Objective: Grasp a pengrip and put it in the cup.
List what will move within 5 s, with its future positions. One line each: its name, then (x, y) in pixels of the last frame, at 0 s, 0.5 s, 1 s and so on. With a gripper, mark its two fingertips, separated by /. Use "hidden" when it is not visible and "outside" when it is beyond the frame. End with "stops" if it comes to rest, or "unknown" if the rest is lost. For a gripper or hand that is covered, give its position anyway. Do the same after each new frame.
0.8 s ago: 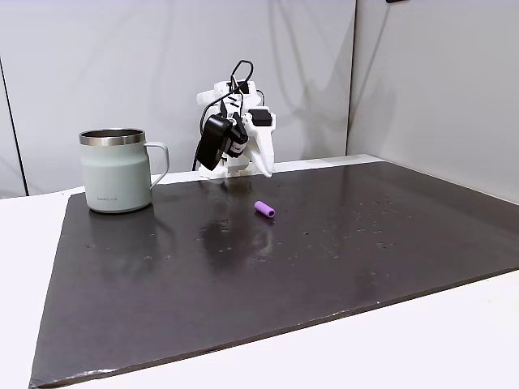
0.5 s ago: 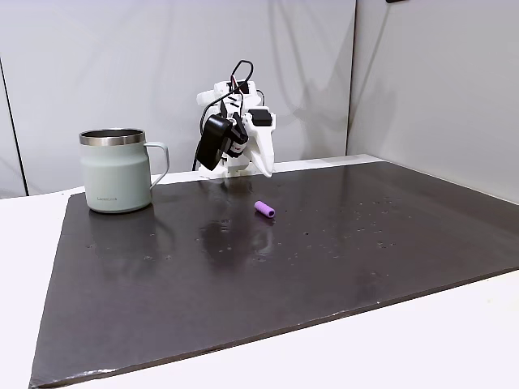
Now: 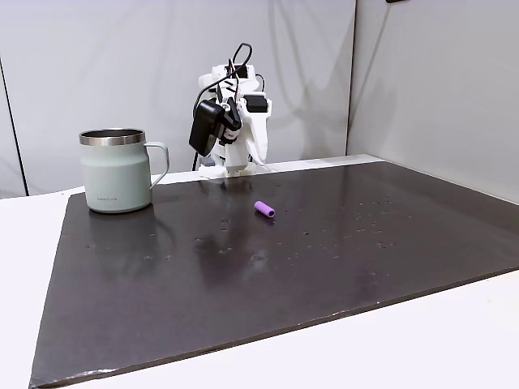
purple pen grip: (264, 209) (264, 209) (264, 209) (264, 209) (263, 209) (261, 210) (259, 211) (217, 169) (174, 127) (140, 103) (117, 104)
white robot gripper: (262, 165)/(264, 163) (255, 182)/(258, 181) (250, 190)/(266, 188) (245, 197)/(273, 194) (244, 204)/(276, 201) (249, 210)/(270, 207) (254, 216)/(264, 212) (211, 173)/(221, 171) (168, 130)/(178, 129) (134, 104)/(142, 104) (111, 105)/(118, 106)

